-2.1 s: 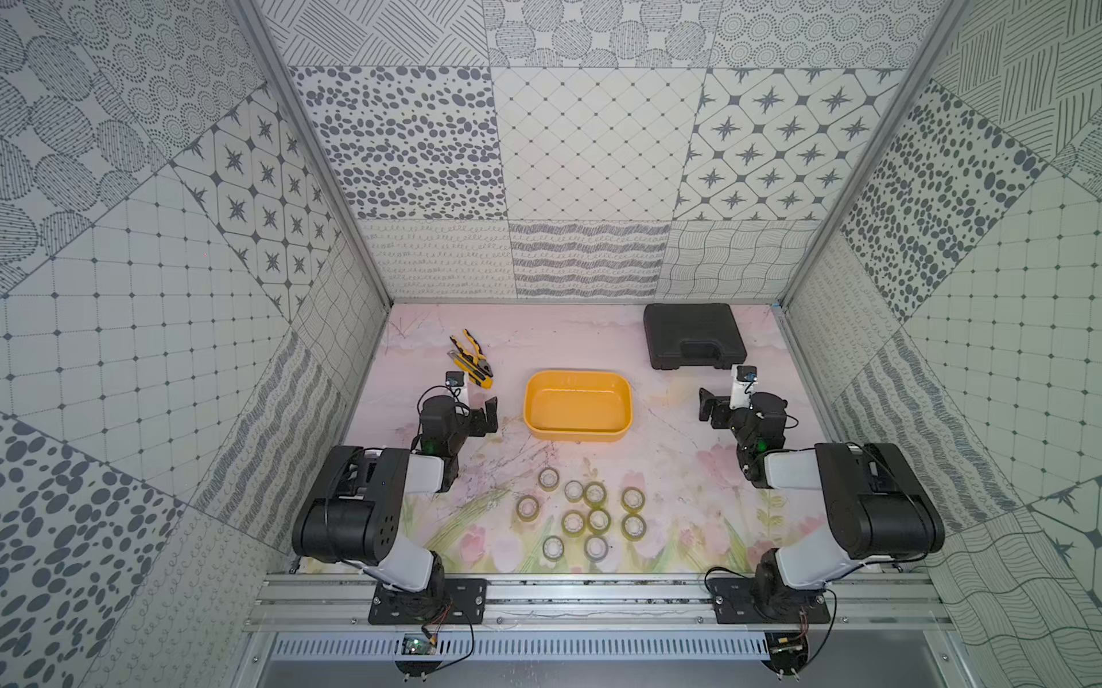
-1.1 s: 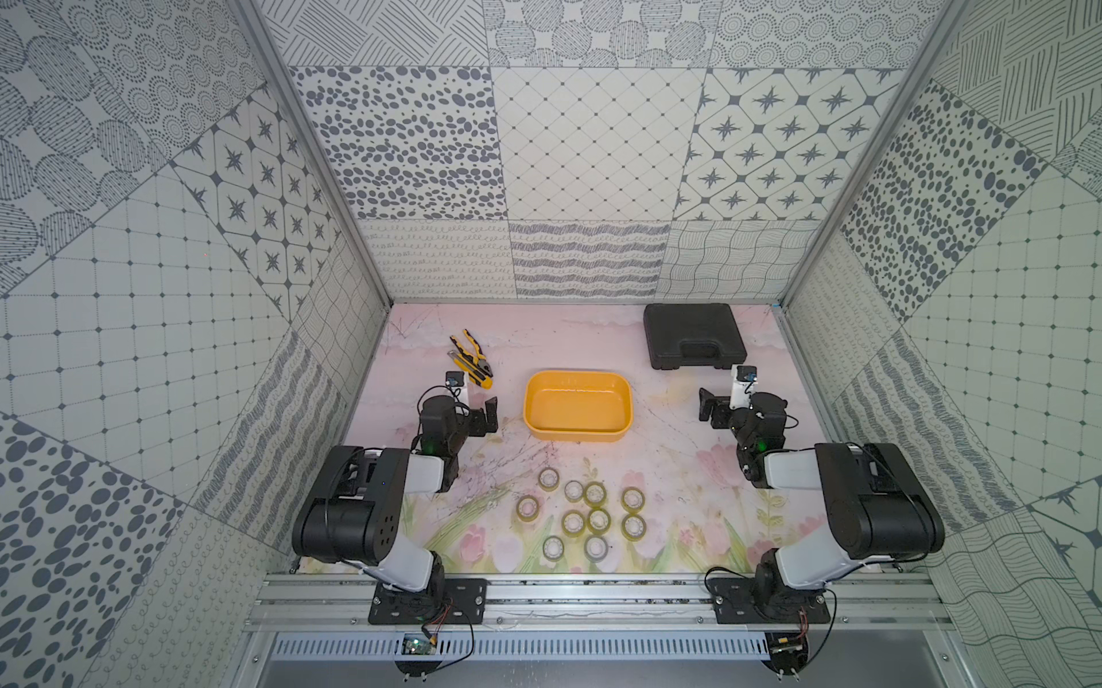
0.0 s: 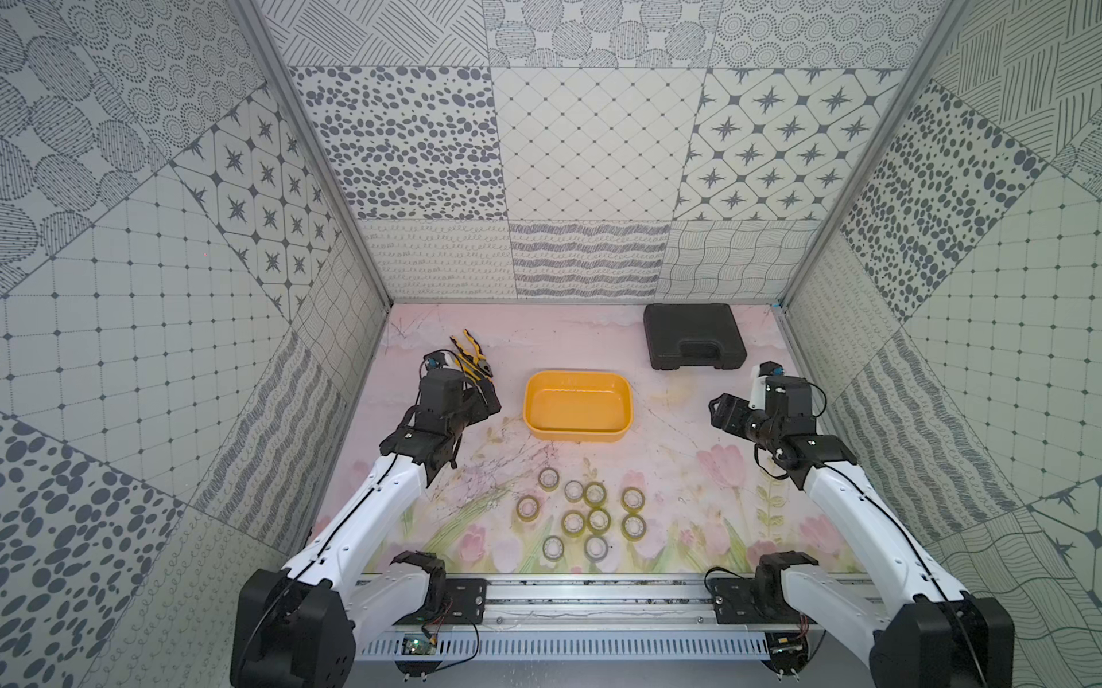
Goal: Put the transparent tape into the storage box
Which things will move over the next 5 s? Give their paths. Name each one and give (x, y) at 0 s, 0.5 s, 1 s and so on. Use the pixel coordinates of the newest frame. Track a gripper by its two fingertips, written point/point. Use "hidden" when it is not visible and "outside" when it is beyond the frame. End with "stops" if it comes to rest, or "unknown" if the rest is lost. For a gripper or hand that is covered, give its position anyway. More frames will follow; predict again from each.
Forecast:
transparent tape roll: (632, 499) (632, 499) (632, 499) (632, 499) (632, 499) (634, 498) (630, 473) (613, 428) (569, 394) (552, 394) (546, 397)
left gripper: (491, 382)/(499, 409) (506, 385)/(517, 415) (509, 387)/(519, 418) (514, 393)/(522, 423) (517, 394)/(525, 425) (517, 391)/(525, 422) (517, 351)/(524, 384) (515, 319)/(520, 353) (506, 322)/(513, 353) (508, 325)/(515, 354) (513, 328)/(520, 357)
right gripper: (711, 401)/(713, 425) (657, 451)/(660, 475) (641, 476)/(643, 499) (636, 481)/(638, 503) (631, 486)/(636, 506) (634, 492)/(637, 505) (632, 469)/(635, 484) (615, 425)/(619, 440) (569, 387)/(572, 399) (553, 386)/(554, 399) (560, 375)/(560, 393)

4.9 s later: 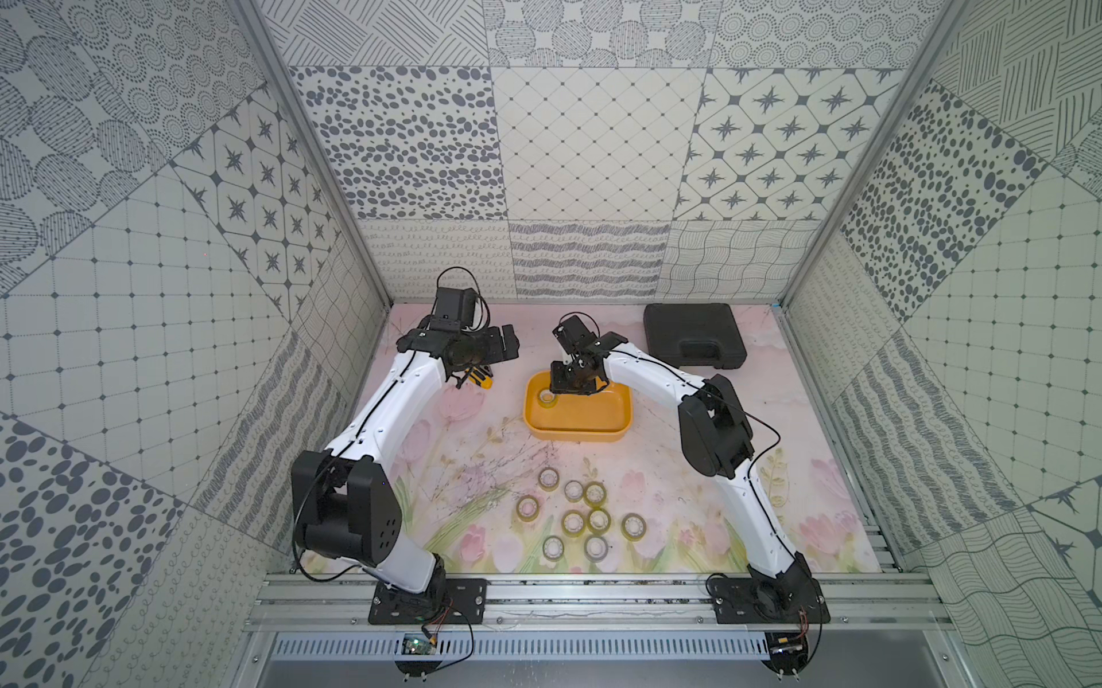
transparent tape roll: (634, 526) (634, 526) (634, 526) (634, 526) (634, 526) (634, 526) (634, 526) (635, 525) (636, 506) (619, 446) (579, 403)
left gripper: (511, 327)/(518, 356) (520, 332)/(527, 361) (539, 342)/(544, 373) (537, 344)/(543, 373) (528, 343)/(533, 372) stops
right gripper: (553, 377)/(553, 394) (589, 366)/(591, 389) (635, 432)/(642, 458) (646, 464)/(653, 488) (649, 487)/(654, 511) (641, 504)/(646, 528) (636, 512)/(643, 534) (635, 517)/(641, 534) (635, 503)/(641, 518) (620, 443)/(625, 460) (579, 396)/(582, 410)

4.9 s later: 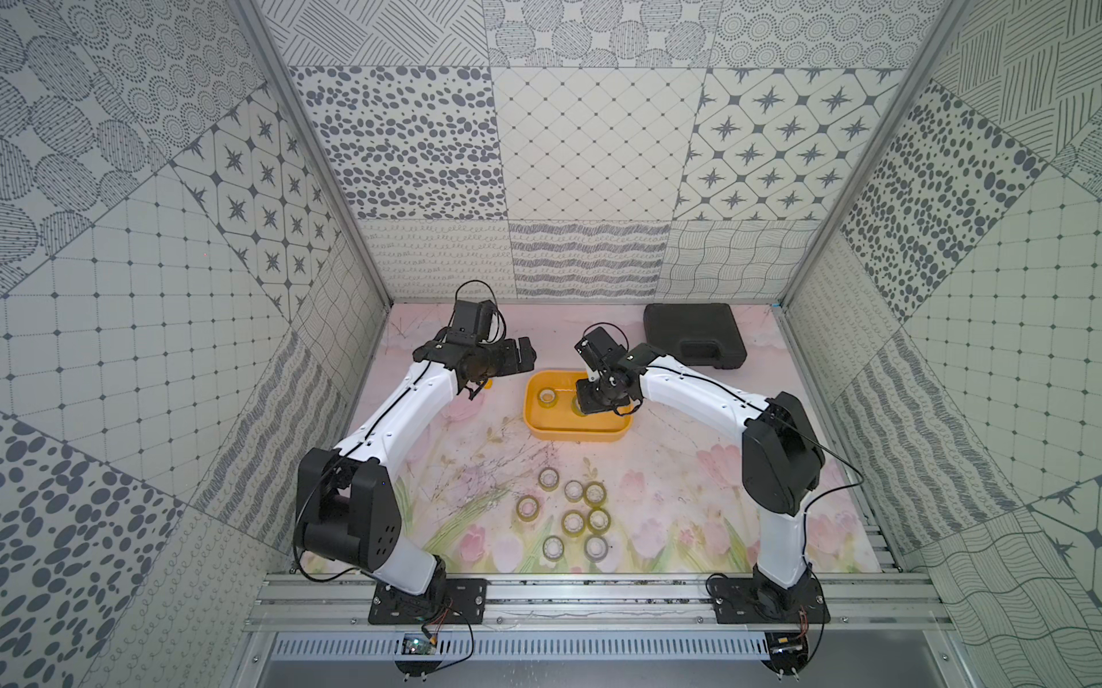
right gripper: (580, 399)/(584, 413) (573, 385)/(575, 397) (567, 384)/(570, 397) (563, 377)/(565, 396) (589, 368)/(592, 390) (604, 437)/(608, 460) (606, 472)/(612, 494) (599, 476)/(605, 496) (595, 480)/(600, 497) (595, 483)/(600, 498) (598, 471)/(603, 484)

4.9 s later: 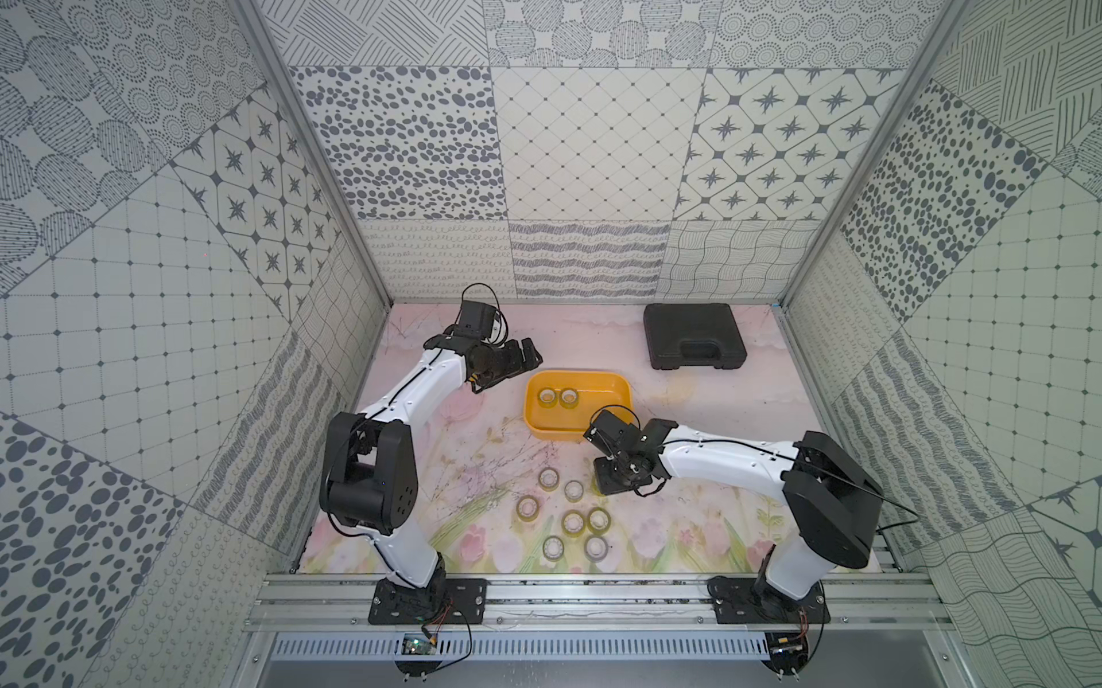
transparent tape roll: (601, 485) (595, 439) (592, 401) (592, 396) stops
transparent tape roll: (573, 490) (573, 490) (573, 490) (573, 490) (573, 490) (573, 490) (573, 490) (573, 490) (573, 490) (575, 490) (582, 467)
right gripper: (599, 480)/(604, 494) (593, 434)/(599, 448) (590, 396)/(595, 409) (590, 390)/(593, 402) (583, 385)/(585, 399) (587, 376)/(588, 395) (592, 406)/(598, 428) (585, 451)/(592, 474) (575, 473)/(581, 494) (574, 483)/(580, 500) (581, 464)/(586, 477)

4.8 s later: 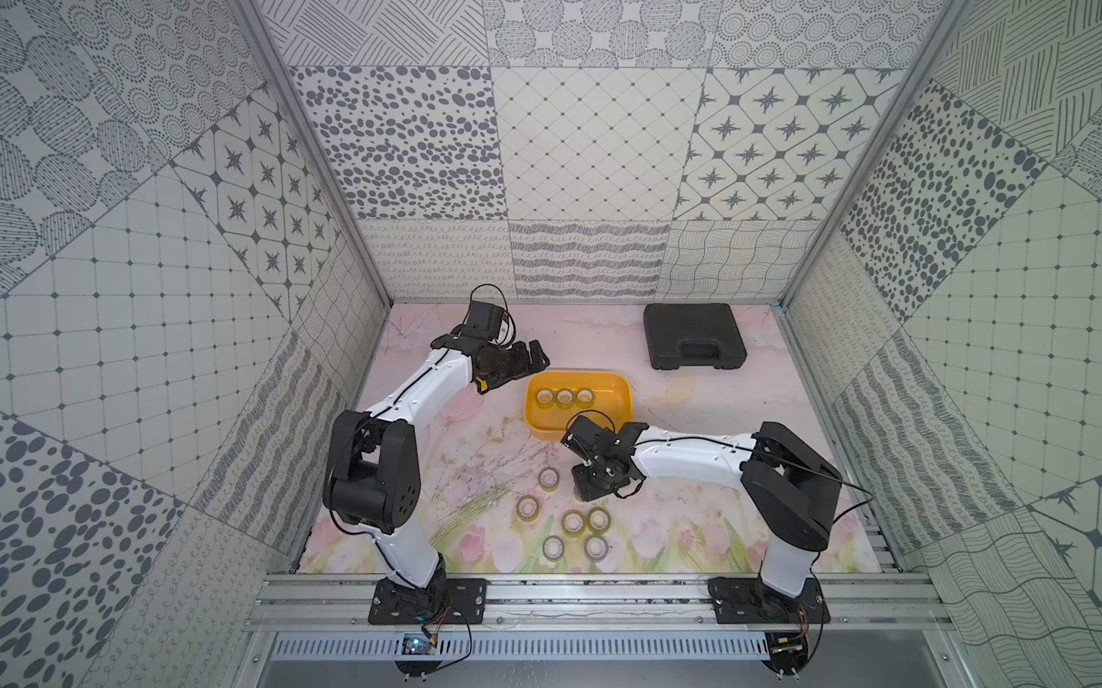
transparent tape roll: (579, 488) (588, 436) (595, 398) (600, 399) stops
left gripper: (537, 341)/(548, 366) (532, 339)/(543, 365) (529, 337)/(539, 365) (528, 337)/(539, 365) (527, 337)/(537, 365) (527, 338)/(537, 366) (526, 344)/(534, 374) (523, 361)/(530, 392) stops
right gripper: (577, 485)/(582, 499) (587, 431)/(591, 445) (595, 393)/(599, 406) (598, 394)/(603, 406) (597, 387)/(602, 400) (593, 375)/(600, 394) (607, 377)/(613, 399) (621, 436)/(629, 458) (612, 477)/(623, 498) (603, 499)/(613, 519) (601, 509)/(611, 527)

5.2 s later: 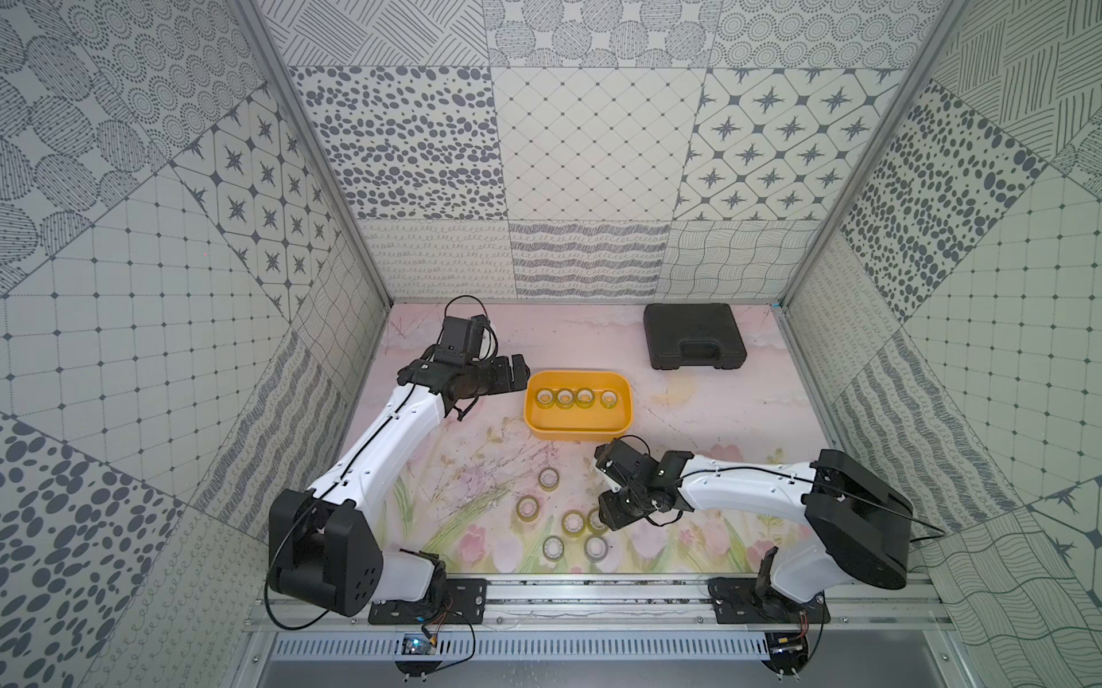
transparent tape roll: (598, 519) (610, 509) (602, 431) (580, 409) (573, 416) (553, 421) stops
right gripper: (601, 511)/(610, 528) (612, 503)/(619, 520) (605, 429)/(612, 446) (582, 405)/(587, 419) (575, 409)/(580, 423) (556, 411)/(560, 425) (559, 398)/(565, 416) (581, 406)/(589, 428) (564, 450)/(572, 473) (553, 460)/(559, 482) (546, 464)/(554, 482)

